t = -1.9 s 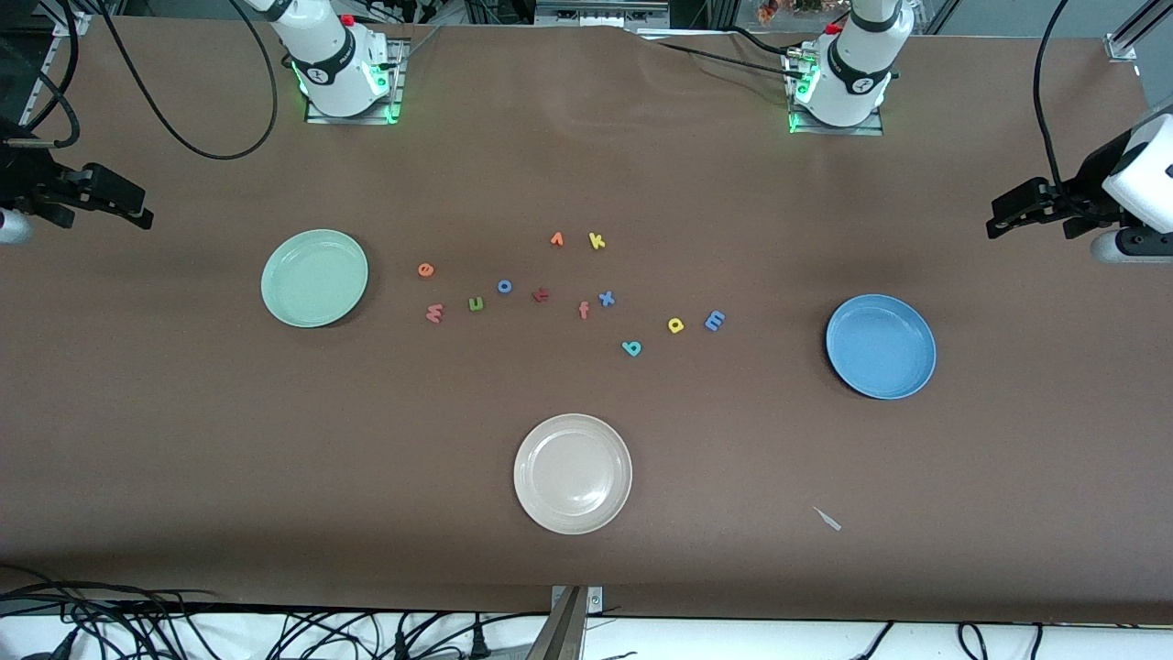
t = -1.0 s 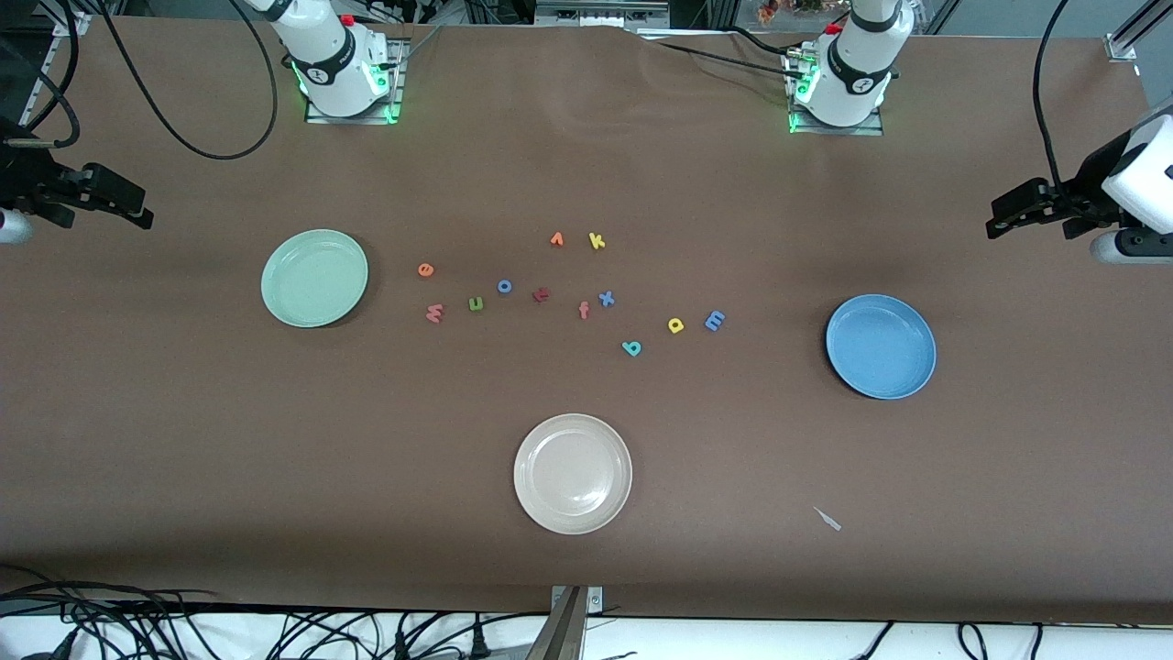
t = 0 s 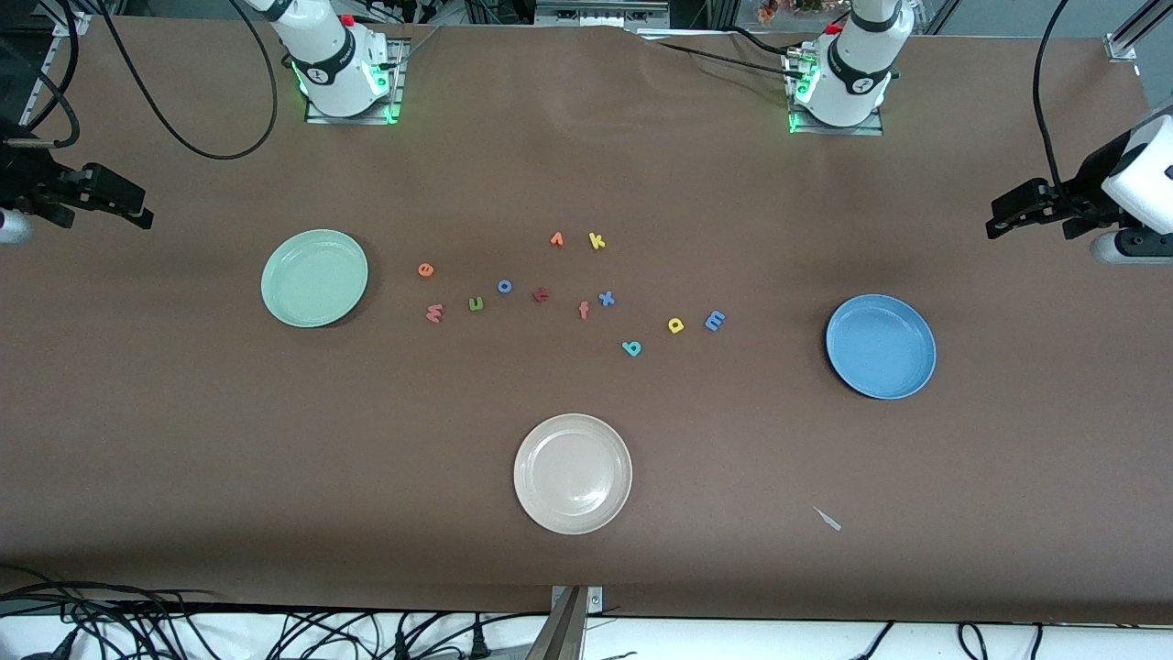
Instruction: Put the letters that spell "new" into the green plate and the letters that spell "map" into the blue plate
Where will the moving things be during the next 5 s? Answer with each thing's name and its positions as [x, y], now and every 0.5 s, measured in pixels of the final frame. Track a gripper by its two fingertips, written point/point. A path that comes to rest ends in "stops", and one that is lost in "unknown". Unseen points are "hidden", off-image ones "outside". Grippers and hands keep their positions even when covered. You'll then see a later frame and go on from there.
red letter w: [434, 313] [434, 313] [434, 313] [434, 313] [434, 313] [434, 313] hidden hidden hidden [312, 273] hidden
robot's left gripper: [989, 231]/[1060, 231] [986, 234]/[1057, 234] [960, 261]/[1026, 260] [807, 300]/[865, 286] [697, 333]/[741, 304] [635, 340]/[665, 304] [619, 341]/[643, 304] [617, 347]/[641, 312] [616, 350]/[639, 319] stops
robot's right gripper: [74, 221]/[147, 222] [74, 221]/[147, 222] [95, 228]/[165, 228] [252, 285]/[312, 280] [352, 307]/[402, 314] [408, 301]/[445, 309] [412, 309]/[443, 319] [424, 315]/[436, 319] [342, 298]/[356, 300] [295, 278]/[308, 278] [289, 279]/[333, 277]

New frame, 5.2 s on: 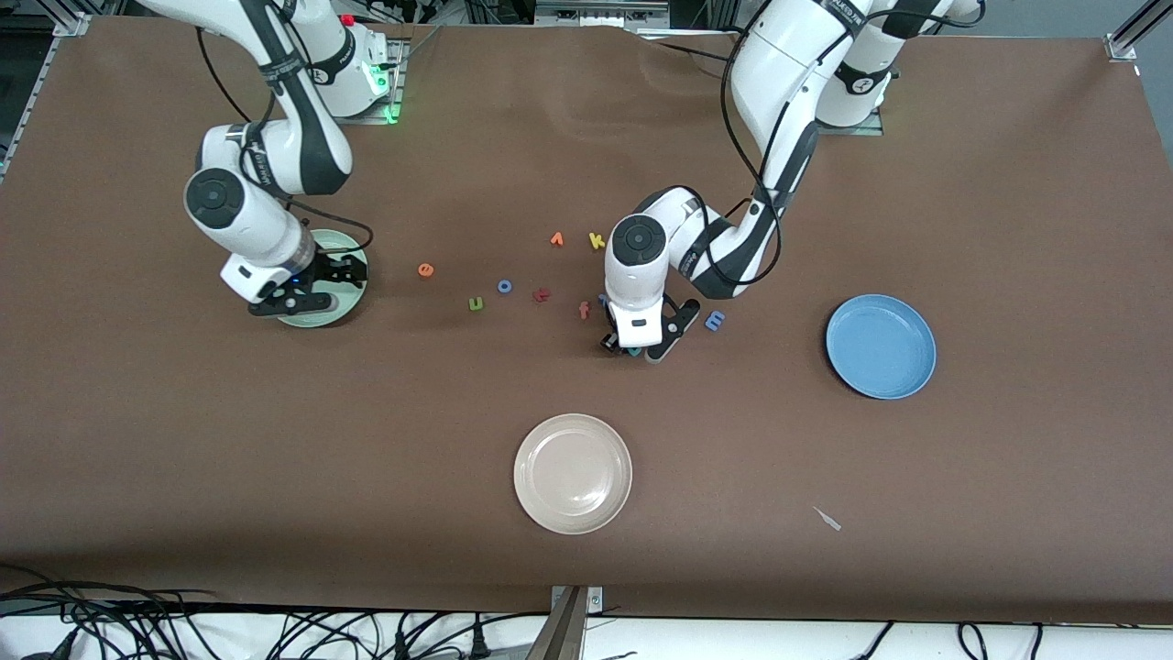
green letter n: [476, 302] hidden hidden hidden hidden hidden hidden hidden hidden [332, 264] [332, 264]
teal letter p: [630, 346] hidden hidden hidden hidden hidden hidden hidden hidden [863, 334] [863, 334]
robot's left gripper: [621, 347]/[637, 328] [623, 347]/[635, 333] [626, 344]/[632, 338] [628, 342]/[631, 339] [642, 341]/[645, 337] [708, 338]/[712, 335] [802, 332]/[808, 331] [857, 331]/[862, 331] [854, 324]/[875, 324] [774, 321]/[823, 320] [676, 320]/[721, 309]
robot's right gripper: [307, 289]/[356, 284] [394, 302]/[442, 296] [453, 310]/[482, 308] [464, 307]/[490, 306] [471, 307]/[484, 306] [418, 310]/[432, 310] [316, 292]/[330, 291] [316, 270]/[342, 268] [343, 269]/[389, 271] [397, 266]/[434, 280] [405, 270]/[435, 282]

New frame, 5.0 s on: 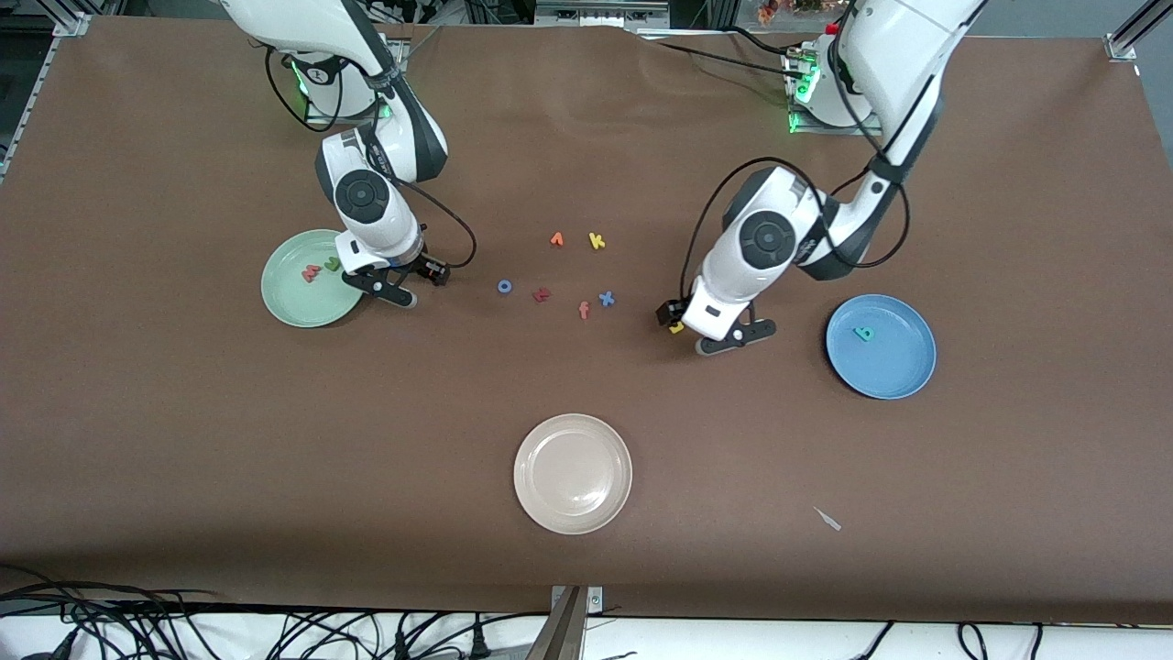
robot's left gripper: [670, 321]/[714, 308] [655, 336]/[695, 318] [656, 338]/[687, 322] [663, 338]/[686, 326] [663, 335]/[684, 324] [664, 333]/[681, 325] [671, 331]/[683, 325] [738, 336]/[752, 333] [836, 339]/[851, 340] [877, 343]/[893, 346] [831, 333]/[873, 349]
robot's right gripper: [405, 270]/[436, 282] [412, 268]/[439, 281] [414, 270]/[437, 282] [420, 272]/[431, 278] [362, 277]/[376, 281] [310, 291]/[329, 293] [299, 286]/[346, 292] [264, 302]/[320, 305] [150, 283]/[215, 286] [72, 264]/[138, 265] [63, 211]/[135, 211]

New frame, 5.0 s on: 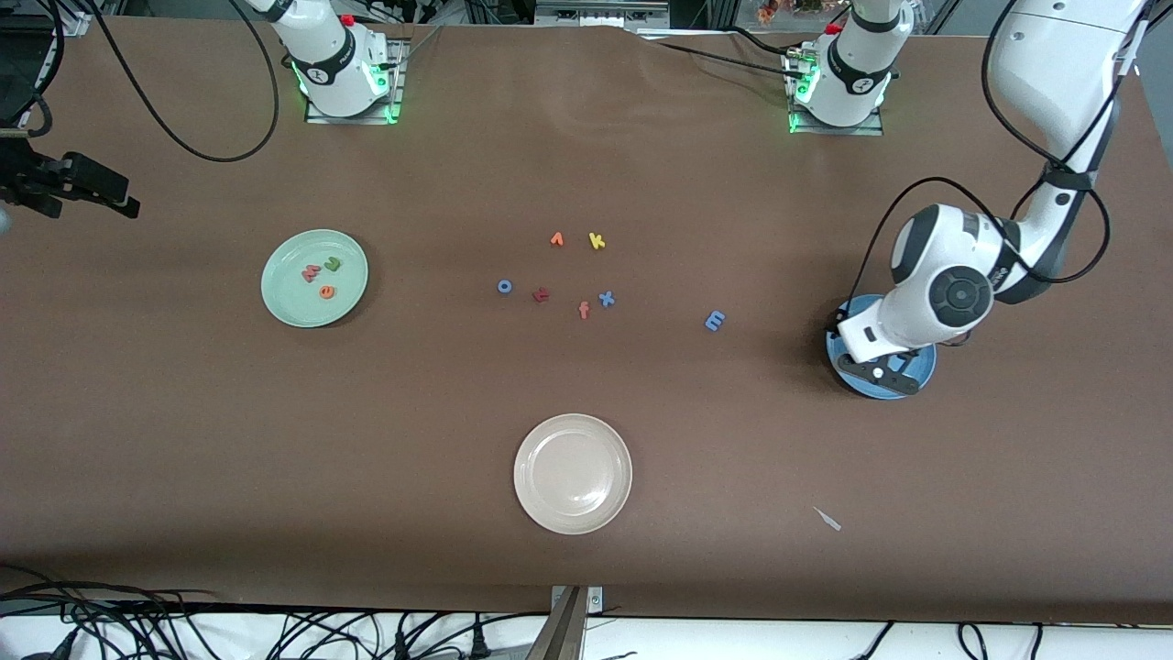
blue letter m: [715, 321] [715, 321] hidden hidden hidden hidden hidden hidden hidden hidden [900, 341]
robot's left gripper: [836, 334]/[876, 349] [760, 315]/[803, 342] [711, 318]/[749, 346] [693, 309]/[731, 337] [693, 308]/[730, 336] [697, 309]/[732, 333] [707, 316]/[720, 325] [737, 319]/[749, 326] [840, 327]/[851, 337] [894, 329]/[909, 344] [929, 324]/[975, 351]

